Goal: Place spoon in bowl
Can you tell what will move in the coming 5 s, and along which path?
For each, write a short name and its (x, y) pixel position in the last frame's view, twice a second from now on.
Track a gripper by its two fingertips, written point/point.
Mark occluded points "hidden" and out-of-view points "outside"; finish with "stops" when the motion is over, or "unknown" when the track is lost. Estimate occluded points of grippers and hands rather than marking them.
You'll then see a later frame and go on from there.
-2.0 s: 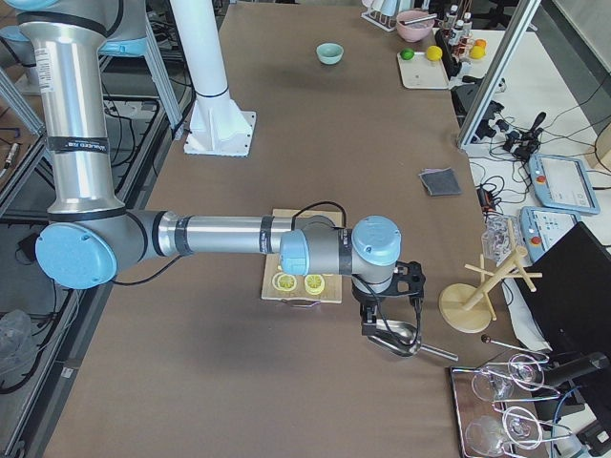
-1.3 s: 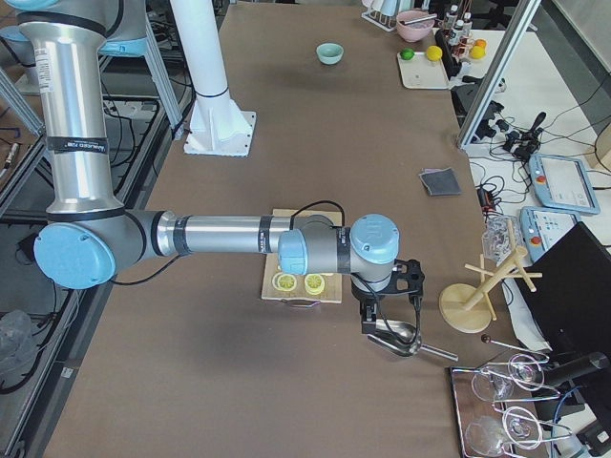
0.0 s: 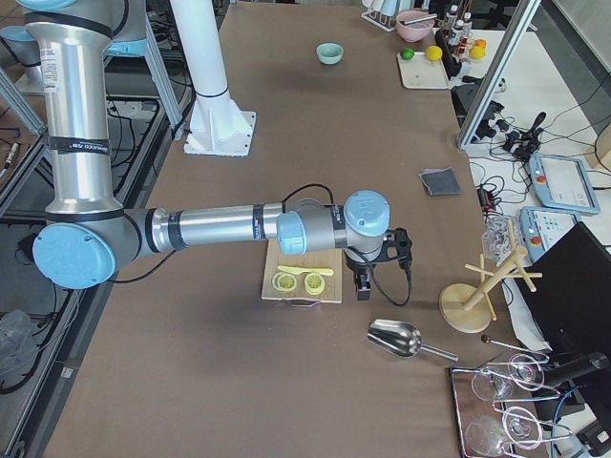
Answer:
light green bowl: (329, 53) (329, 53) (329, 53) (329, 53) (329, 53) (329, 53) (329, 54) (331, 55) (334, 62) (329, 86) (325, 111)
robot's left gripper: outside outside/(343, 1) (345, 10)/(343, 17) (340, 29)/(338, 37) (334, 42)/(330, 50) (333, 45)/(329, 51) (330, 49)/(330, 50) (331, 49)/(330, 49) (333, 57)/(333, 57) (327, 85)/(327, 86) (322, 109)/(322, 109)
robot's right gripper: (355, 260)/(360, 292) (348, 253)/(353, 284) (347, 245)/(351, 277) (344, 239)/(348, 270) (343, 237)/(347, 266) (343, 232)/(347, 262) (342, 230)/(347, 259) (342, 227)/(346, 256) (335, 202)/(335, 226) (323, 200)/(323, 221) (321, 218)/(320, 237)

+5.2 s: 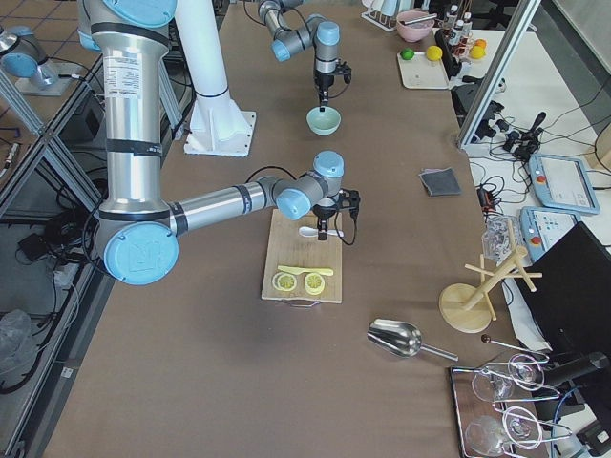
light green bowl: (324, 120) (321, 124) (318, 127) (316, 129) stops
white spoon: (318, 232) (318, 232) (318, 232) (318, 232) (319, 225) (321, 205) (323, 185) (320, 152) (318, 137) stops
robot's left gripper: (320, 112)/(320, 113) (317, 117)/(318, 118) (314, 119)/(315, 120) (313, 120)/(313, 121) (312, 120)/(313, 120) (312, 119)/(312, 120) (314, 103)/(314, 111) (320, 78)/(319, 88) (326, 67)/(323, 77) (327, 66)/(324, 77) (333, 56)/(330, 66)
robot's right gripper: (322, 222)/(321, 239) (324, 223)/(323, 239) (324, 224)/(324, 238) (323, 225)/(323, 237) (323, 225)/(323, 236) (323, 226)/(323, 230) (327, 198)/(326, 202) (322, 150)/(321, 154) (321, 127)/(320, 130) (327, 127)/(324, 137) (335, 151)/(332, 170)

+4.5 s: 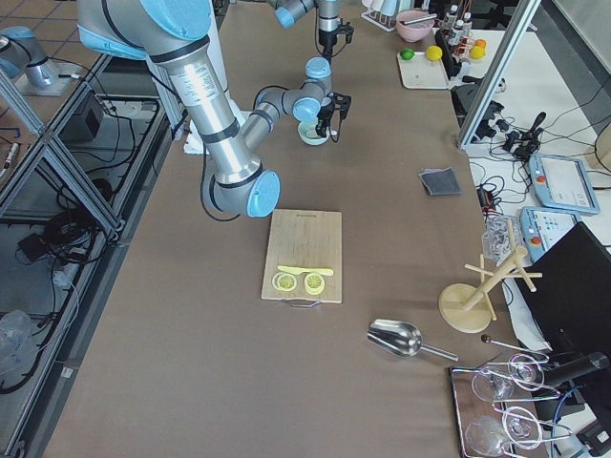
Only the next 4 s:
robot's left gripper: (327, 67)/(324, 77) (333, 57)/(330, 67) (341, 31)/(336, 41) (341, 12)/(336, 22) (337, 9)/(334, 18) (339, 8)/(335, 17) (340, 7)/(337, 16) (340, 6)/(337, 15) (342, 3)/(339, 12)
robot's right gripper: (327, 127)/(324, 137) (335, 150)/(332, 170) (338, 200)/(338, 224) (328, 250)/(332, 280) (332, 254)/(336, 284) (333, 257)/(336, 287) (332, 260)/(335, 289) (333, 259)/(336, 289) (335, 255)/(339, 285)

